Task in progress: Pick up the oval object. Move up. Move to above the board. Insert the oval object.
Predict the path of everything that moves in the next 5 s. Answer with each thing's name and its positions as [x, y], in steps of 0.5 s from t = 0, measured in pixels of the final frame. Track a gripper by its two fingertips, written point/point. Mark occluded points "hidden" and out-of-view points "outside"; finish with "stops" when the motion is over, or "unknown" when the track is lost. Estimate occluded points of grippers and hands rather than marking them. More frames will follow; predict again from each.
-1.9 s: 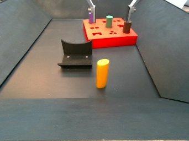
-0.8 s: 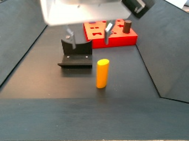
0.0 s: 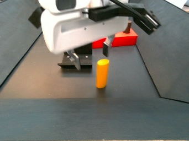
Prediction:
yellow oval peg: [102, 74] [102, 74] [102, 74] [102, 74] [102, 74] [101, 73] [100, 73] [99, 61] [93, 42] [89, 21] [91, 2]
gripper: [81, 67]/[104, 57] [86, 76]/[109, 64] [89, 79]/[113, 68] [90, 78]/[113, 67] [97, 74]/[107, 69] [96, 73]/[106, 68] [95, 74]/[106, 69] [95, 60]/[106, 56] [86, 42]/[100, 38] [80, 18]/[97, 15] outside

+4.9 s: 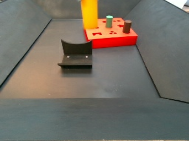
yellow oval peg: [89, 2] [96, 0] hidden hidden hidden hidden [109, 1] [108, 6] [108, 10] [107, 11] [108, 13]
gripper: outside outside outside outside outside outside outside [105, 4]/[112, 4] [104, 8]/[111, 8] [103, 9]/[110, 9] [104, 10]/[111, 10]

